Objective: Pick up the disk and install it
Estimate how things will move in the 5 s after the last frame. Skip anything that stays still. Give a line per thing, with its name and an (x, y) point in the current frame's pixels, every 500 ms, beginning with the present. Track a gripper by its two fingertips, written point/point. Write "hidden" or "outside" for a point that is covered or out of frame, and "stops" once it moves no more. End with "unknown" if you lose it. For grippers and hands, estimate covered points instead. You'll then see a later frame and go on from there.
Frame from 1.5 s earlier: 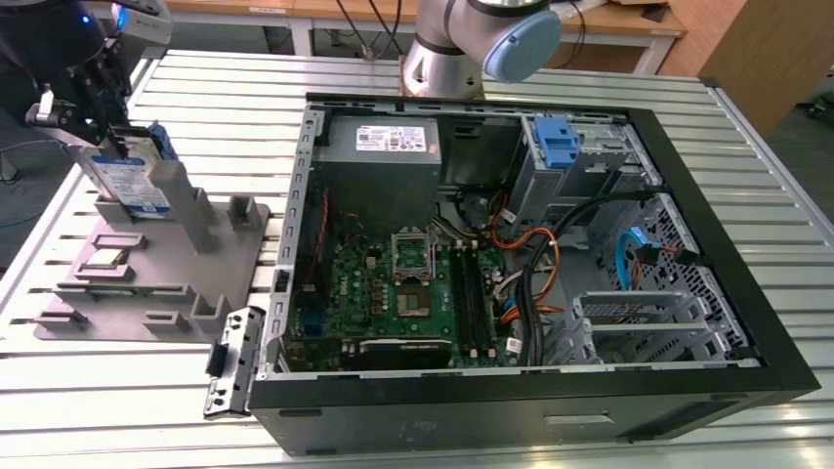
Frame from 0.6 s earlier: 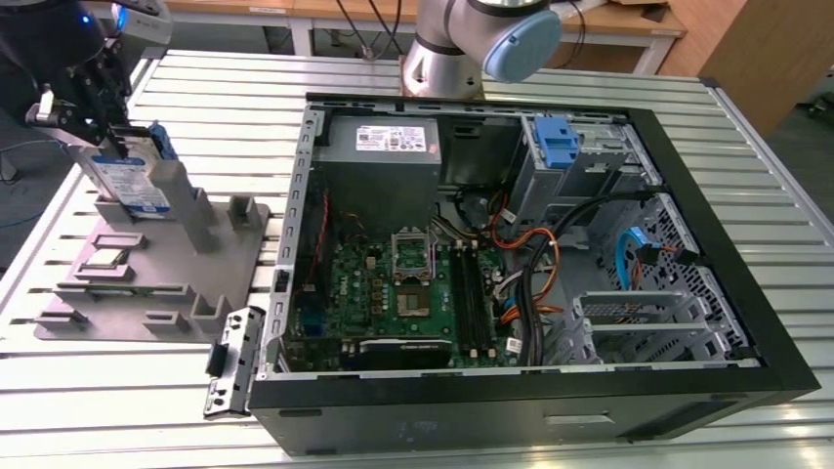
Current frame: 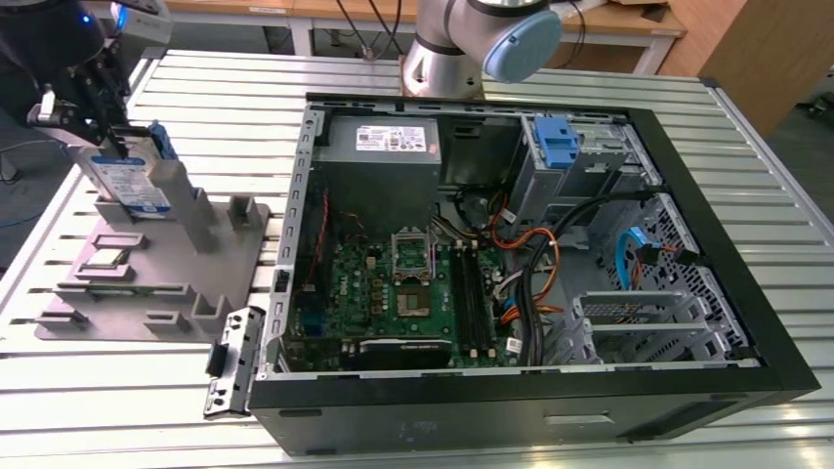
hard disk in blue caddy: (129, 171) (129, 171) (129, 171) (129, 171) (127, 166) (123, 159) (121, 157) (120, 154) (118, 151) (115, 147) (113, 144)
black robot gripper: (117, 156)/(125, 137) (117, 156)/(125, 137) (117, 156)/(125, 137) (117, 156)/(125, 137) (115, 152)/(123, 132) (111, 145)/(119, 125) (109, 142)/(117, 123) (107, 140)/(115, 120) (104, 136)/(112, 116) (101, 132)/(109, 112) (98, 127)/(106, 108)

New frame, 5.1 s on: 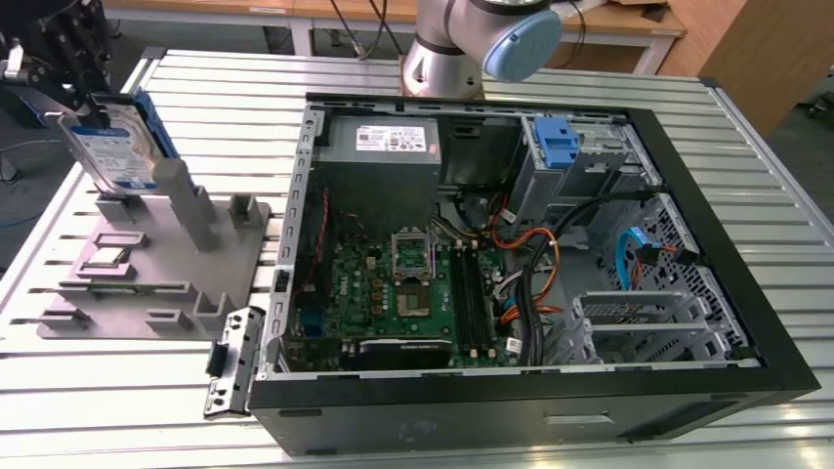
hard disk in blue caddy: (112, 143) (111, 142) (110, 140) (109, 139) (108, 138) (107, 137) (105, 134) (101, 126) (97, 118) (93, 111) (89, 103)
black robot gripper: (98, 126)/(106, 107) (96, 124)/(104, 105) (95, 122)/(103, 103) (94, 121)/(101, 101) (93, 120)/(101, 100) (92, 119)/(100, 99) (89, 114)/(97, 95) (84, 106)/(92, 86) (78, 96)/(86, 76) (72, 87)/(81, 67) (66, 77)/(75, 58)

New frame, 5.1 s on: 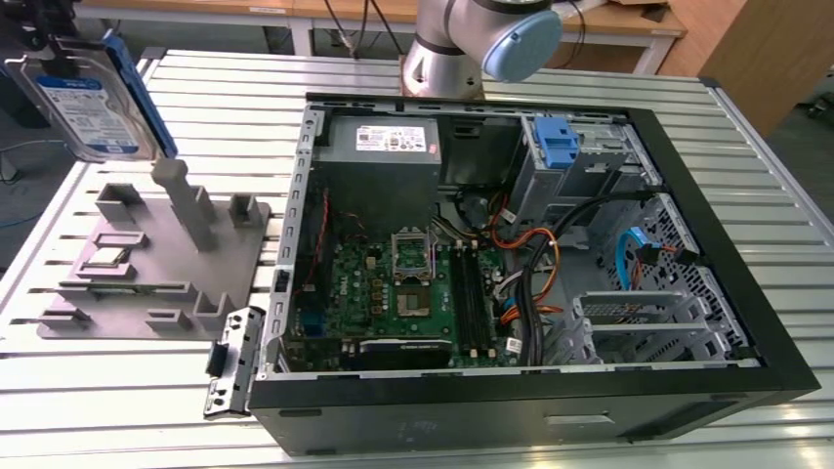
hard disk in blue caddy: (89, 102) (88, 101) (87, 99) (86, 96) (79, 86) (73, 74) (64, 60) (61, 54) (59, 51) stops
black robot gripper: (65, 76)/(74, 56) (64, 75)/(73, 55) (63, 73)/(72, 54) (61, 70)/(70, 51) (53, 58)/(62, 39) (44, 45)/(53, 25) (33, 28)/(44, 10) (29, 21)/(40, 3) (27, 17)/(38, 0) (26, 14)/(36, 0) (22, 9)/(33, 0)

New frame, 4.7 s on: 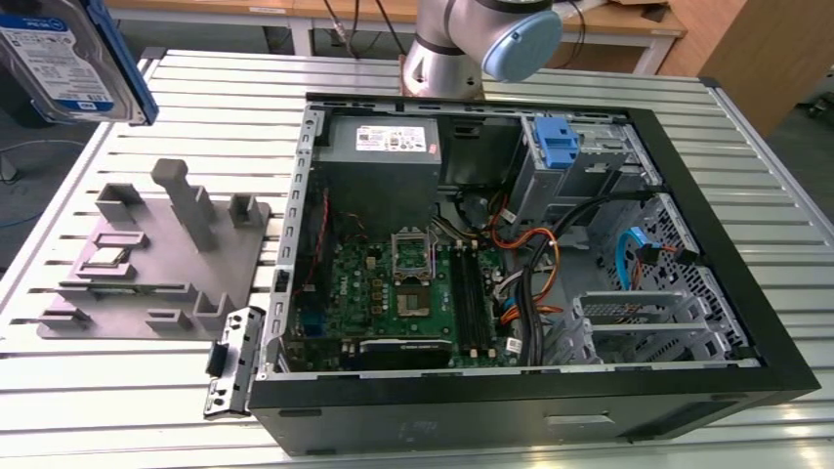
hard disk in blue caddy: (57, 48) (55, 43) (51, 36) (50, 34) (50, 34) (48, 31) (47, 28) stops

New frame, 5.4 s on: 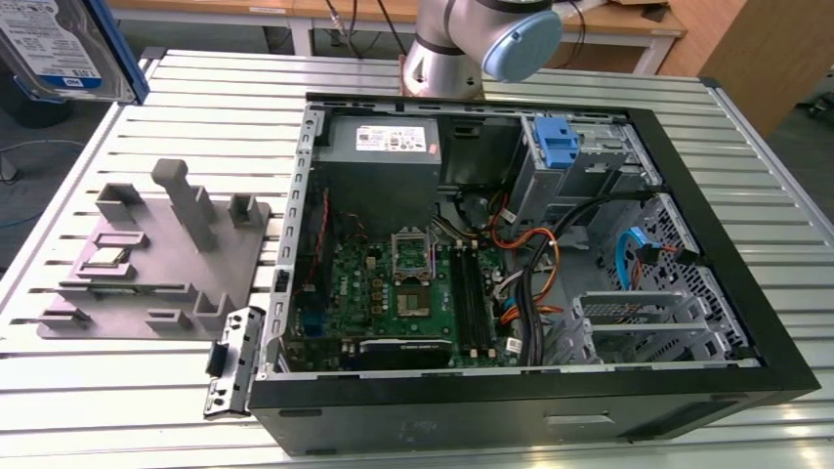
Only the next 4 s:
hard disk in blue caddy: (46, 23) (48, 23) (52, 23) (58, 23) (63, 23) stops

